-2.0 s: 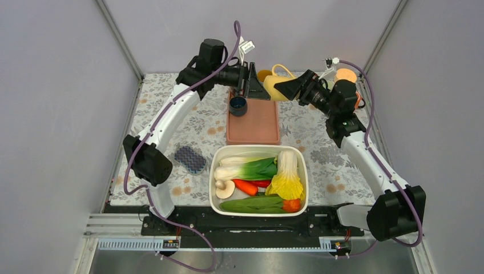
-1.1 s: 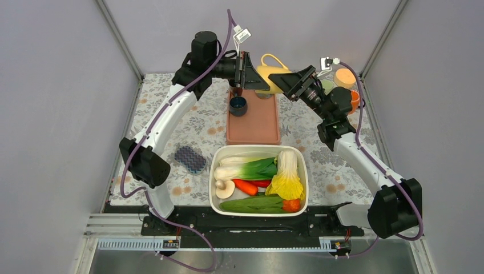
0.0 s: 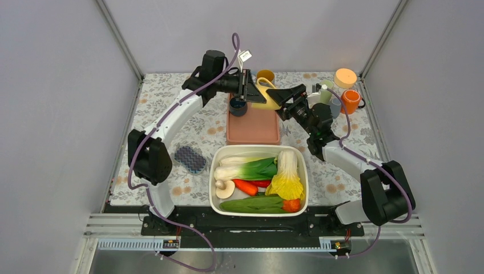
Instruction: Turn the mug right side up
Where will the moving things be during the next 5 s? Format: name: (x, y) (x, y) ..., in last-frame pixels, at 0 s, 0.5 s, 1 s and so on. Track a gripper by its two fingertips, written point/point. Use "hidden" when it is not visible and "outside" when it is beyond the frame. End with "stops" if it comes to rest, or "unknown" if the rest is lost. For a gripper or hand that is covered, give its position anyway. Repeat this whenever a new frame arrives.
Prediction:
yellow mug: (265, 97) (252, 103) (242, 113) (237, 118) stops
robot's left gripper: (265, 100)/(266, 100) (256, 98)/(257, 98) (244, 119)/(245, 120) (241, 123)/(242, 124) (238, 118)/(244, 124) (231, 100)/(243, 112) (195, 118)/(214, 129) (195, 102)/(214, 111) (202, 96)/(221, 102) (204, 90)/(223, 96) (211, 89)/(230, 94)
robot's right gripper: (268, 89)/(271, 100) (277, 87)/(281, 100) (287, 88)/(299, 97) (294, 93)/(309, 102) (300, 94)/(315, 103) (313, 104)/(332, 111) (319, 98)/(340, 106) (326, 97)/(346, 104) (326, 104)/(344, 109) (330, 104)/(343, 107) (325, 109)/(339, 112)

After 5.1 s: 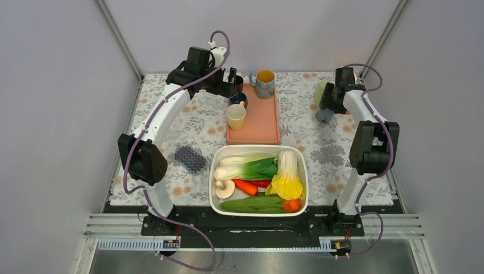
small grey mug: (325, 114) (301, 96) (291, 80) (286, 73) (281, 73) hidden hidden hidden hidden hidden (262, 101)
robot's left gripper: (219, 87)/(237, 93) (257, 88)/(271, 90) (275, 86)/(285, 84) (279, 81)/(286, 79) (282, 71)/(283, 71) (274, 87)/(276, 88) (267, 104)/(268, 105) (258, 109)/(259, 111) (255, 99)/(261, 108) (258, 97)/(265, 109) (261, 92)/(269, 105)
robot's right gripper: (322, 108)/(335, 112) (303, 89)/(313, 97) (294, 75)/(301, 85) (290, 68)/(295, 78) (285, 61)/(287, 73) (283, 81)/(289, 98) (298, 92)/(314, 106) (309, 97)/(328, 108) (315, 93)/(335, 104) (324, 93)/(344, 104) (344, 89)/(361, 104)

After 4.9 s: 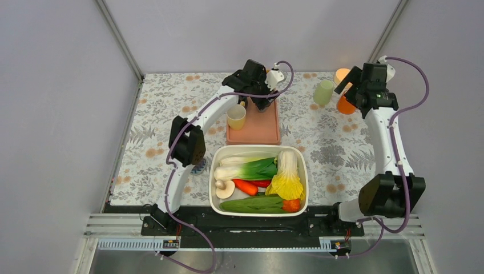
light green mug: (324, 92) (324, 92) (324, 92) (324, 92) (319, 90) (317, 100) (316, 112) (315, 116) (316, 116) (319, 120) (315, 119)
robot's left gripper: (261, 93)/(269, 105) (240, 80)/(253, 94) (221, 86)/(236, 98) (219, 87)/(234, 97) (218, 87)/(233, 97) (217, 87)/(233, 97) (219, 87)/(234, 97) (220, 91)/(235, 101) (220, 96)/(234, 106) (222, 97)/(236, 106) (224, 94)/(238, 104)
robot's right gripper: (341, 90)/(360, 104) (354, 88)/(361, 105) (327, 69)/(339, 85) (323, 81)/(340, 90) (318, 78)/(335, 84) (319, 89)/(337, 95) (316, 108)/(335, 111) (291, 103)/(307, 94) (300, 117)/(311, 106) (310, 114)/(311, 113) (312, 114)/(313, 113)

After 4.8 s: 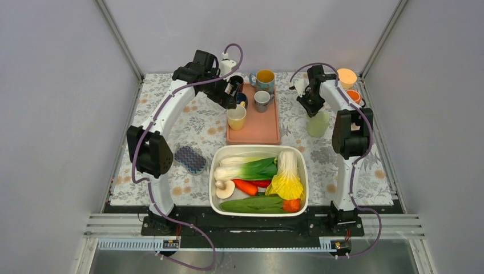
light green mug: (318, 123) (310, 111) (298, 99) (284, 89) (280, 83) (271, 86) (262, 104) (255, 116) (256, 117) (259, 114) (261, 111)
robot's left gripper: (221, 97)/(236, 107) (243, 90)/(255, 100) (268, 85)/(276, 88) (279, 86)/(282, 86) (281, 85)/(281, 85) (278, 86)/(279, 86) (265, 110)/(266, 112) (257, 123)/(258, 125) (260, 125)/(260, 127) (263, 121)/(264, 123) (264, 117)/(265, 119)
robot's right gripper: (310, 116)/(312, 115) (311, 106)/(313, 105) (300, 79)/(302, 78) (287, 72)/(289, 72) (283, 67)/(285, 67) (277, 70)/(288, 69) (288, 87)/(306, 90) (311, 95)/(333, 99) (315, 97)/(337, 100) stops

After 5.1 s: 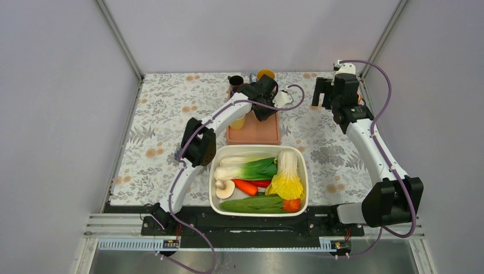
orange mug with black handle: (349, 101) (349, 101) (349, 101) (349, 101) (349, 101) (347, 102) (342, 117) (341, 122) (341, 123) (339, 127) (335, 121)
robot's left gripper: (264, 118)/(265, 119) (265, 119)/(266, 124) (267, 109)/(271, 122) (269, 100)/(274, 115) (256, 106)/(262, 121) (253, 106)/(260, 121) stops
robot's right gripper: (317, 96)/(340, 99) (318, 97)/(341, 99) (336, 92)/(358, 99) (364, 92)/(377, 109) (361, 94)/(365, 108) (354, 100)/(358, 110) (346, 114)/(351, 124) (358, 110)/(364, 127) (354, 117)/(356, 130) (350, 122)/(351, 124) (342, 108)/(343, 110)

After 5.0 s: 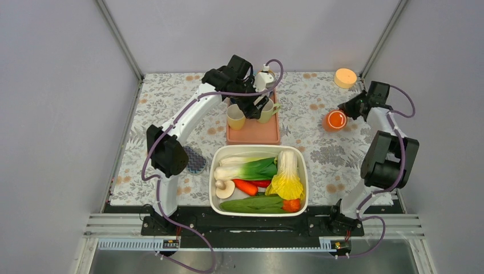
orange mug with black handle: (335, 120) (317, 114) (299, 92) (293, 86) (290, 79) (282, 74) (282, 79) (274, 100) (262, 123) (259, 127) (259, 129)
robot's left gripper: (252, 104)/(260, 117) (259, 99)/(269, 108) (274, 88)/(283, 90) (279, 75)/(284, 73) (285, 75)/(286, 73) (287, 72)/(287, 71) (288, 78)/(288, 77) (280, 94)/(281, 95) (263, 128)/(264, 130) (263, 133)/(264, 134) (263, 134)/(264, 135)
robot's right gripper: (339, 106)/(340, 108) (315, 96)/(317, 97) (298, 73)/(299, 74) (293, 66)/(294, 67) (291, 59)/(292, 59) (286, 54)/(286, 54) (285, 51)/(289, 49) (290, 61)/(303, 66) (323, 62)/(344, 71) (324, 71)/(346, 79) (325, 72)/(347, 80)

